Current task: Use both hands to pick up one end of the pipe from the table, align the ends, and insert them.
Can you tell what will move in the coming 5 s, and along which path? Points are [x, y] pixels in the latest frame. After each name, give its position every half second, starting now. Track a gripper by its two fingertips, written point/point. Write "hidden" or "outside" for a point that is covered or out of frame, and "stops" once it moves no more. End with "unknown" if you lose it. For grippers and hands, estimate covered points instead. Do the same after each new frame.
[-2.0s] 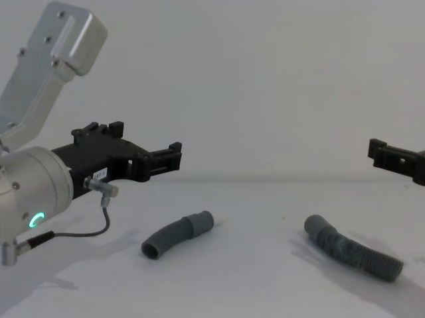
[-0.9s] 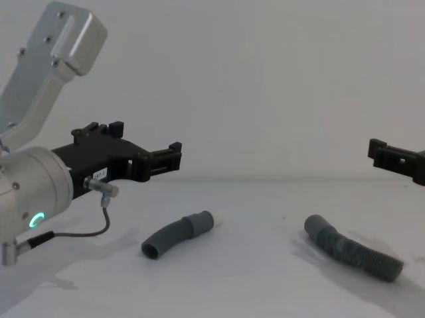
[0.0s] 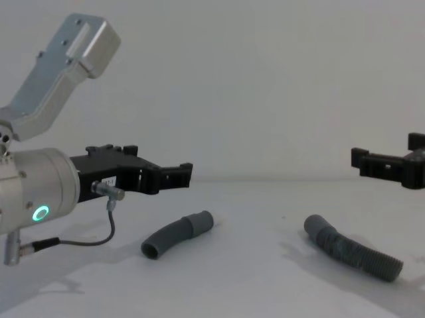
robot's left gripper: [136, 151]/[188, 171] [145, 181]/[196, 200] [140, 197]/[188, 216] [152, 205]/[197, 225] [164, 209]/[206, 230] [167, 213]/[208, 235] [168, 216]/[209, 238] [168, 219]/[208, 241] [167, 224]/[206, 245] [171, 228]/[201, 244] [172, 230]/[198, 243]
robot's right gripper: [354, 154]/[409, 137] [341, 181]/[390, 165] [339, 197]/[386, 185] [342, 204]/[389, 194] [334, 218]/[380, 206] [319, 231]/[365, 217] [313, 242]/[358, 227] [310, 245]/[355, 230] [310, 245]/[354, 231] [318, 242]/[345, 234] [326, 240]/[339, 236]

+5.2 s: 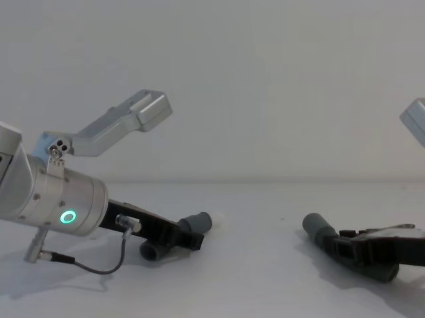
gray hose with white connector: [179, 234] [179, 234] [181, 234] [181, 234] [181, 234] [178, 230] [177, 207] [178, 179] [178, 162] [177, 148] [175, 146]
gray corrugated hose: [349, 251] [349, 251] [349, 251] [349, 251] [349, 251] [353, 244] [367, 219] [377, 209] [372, 236] [369, 258] [369, 258]
robot's left gripper: [173, 230]/[197, 243] [174, 232]/[195, 242] [176, 233]/[192, 242] [177, 233]/[190, 241] [177, 233]/[190, 240] [176, 231]/[189, 239] [173, 206]/[184, 217] [181, 165]/[190, 180] [185, 147]/[190, 166] [181, 139]/[183, 160] [180, 136]/[180, 158]
robot's right gripper: [326, 240]/[339, 236] [326, 240]/[339, 236] [326, 240]/[339, 236] [326, 240]/[339, 236] [326, 240]/[339, 236] [329, 237]/[342, 232] [345, 213]/[358, 206] [366, 172]/[378, 162] [375, 150]/[387, 136] [378, 147]/[392, 122] [373, 162]/[399, 107]

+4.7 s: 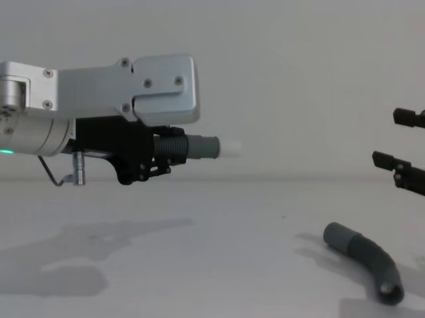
robot's right gripper: [375, 153]/[395, 115] [370, 173]/[400, 107] [360, 190]/[387, 130] [351, 208]/[377, 157] [346, 225]/[373, 182] [347, 231]/[372, 190] [347, 241]/[372, 206] [341, 256]/[367, 232] [334, 263]/[359, 246] [331, 265]/[354, 251] [330, 268]/[353, 255]

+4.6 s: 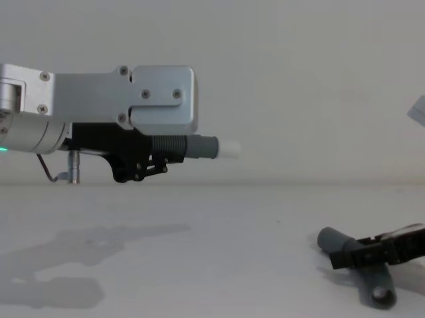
robot's right gripper: [330, 266]/[354, 252] [330, 269]/[353, 255] [329, 270]/[352, 257] [329, 271]/[352, 258] [329, 272]/[353, 258] [328, 274]/[355, 258] [331, 272]/[358, 254] [336, 262]/[364, 243] [341, 251]/[369, 232] [338, 254]/[366, 233] [332, 257]/[358, 238]

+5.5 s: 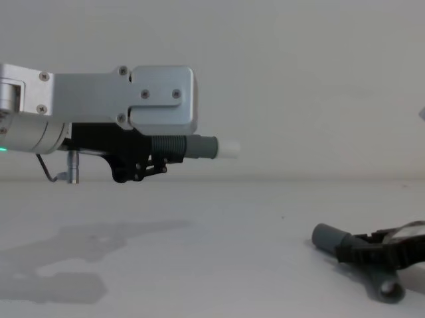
gray corrugated hose: [363, 258] [361, 258] [369, 254] [383, 228] [380, 215] [354, 223] [329, 232] [314, 237] stops
robot's right gripper: [336, 252]/[351, 242] [339, 251]/[349, 244] [346, 245]/[355, 237] [360, 218]/[368, 208] [358, 197]/[365, 182] [309, 194]/[315, 176] [282, 190]/[288, 172] [272, 186]/[278, 168] [269, 188]/[275, 171] [264, 197]/[276, 164] [261, 207]/[281, 155]

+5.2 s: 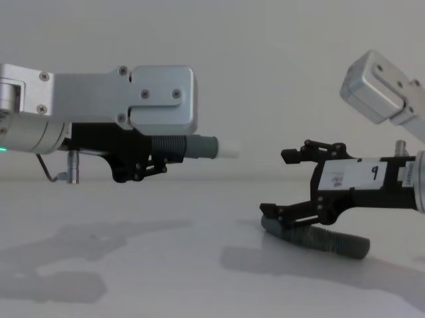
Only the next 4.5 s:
robot's right gripper: [261, 208]/[281, 156] [269, 216]/[282, 169] [287, 215]/[298, 177] [310, 213]/[319, 186] [321, 224]/[326, 202] [314, 248]/[320, 217] [307, 255]/[313, 220] [305, 248]/[309, 226] [307, 243]/[309, 231] [308, 240]/[310, 228]

